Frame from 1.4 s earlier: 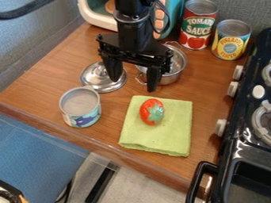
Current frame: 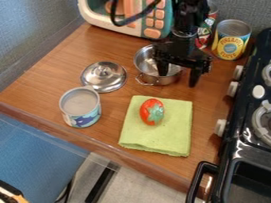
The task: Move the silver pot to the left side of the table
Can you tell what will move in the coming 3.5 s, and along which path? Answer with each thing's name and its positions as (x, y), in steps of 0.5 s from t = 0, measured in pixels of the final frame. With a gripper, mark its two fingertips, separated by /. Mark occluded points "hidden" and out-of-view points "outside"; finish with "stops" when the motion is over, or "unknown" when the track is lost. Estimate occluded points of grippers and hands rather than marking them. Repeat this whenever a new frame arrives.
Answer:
silver pot: (160, 64) (152, 56) (143, 47) (114, 38) (84, 36) (78, 42) (75, 44) (72, 45)
black robot gripper: (163, 76)/(192, 86) (162, 63)/(181, 71) (161, 49)/(171, 55) (134, 39)/(141, 43) (104, 38)/(111, 41) (95, 42)/(105, 46) (87, 43)/(102, 45) (81, 43)/(100, 45)

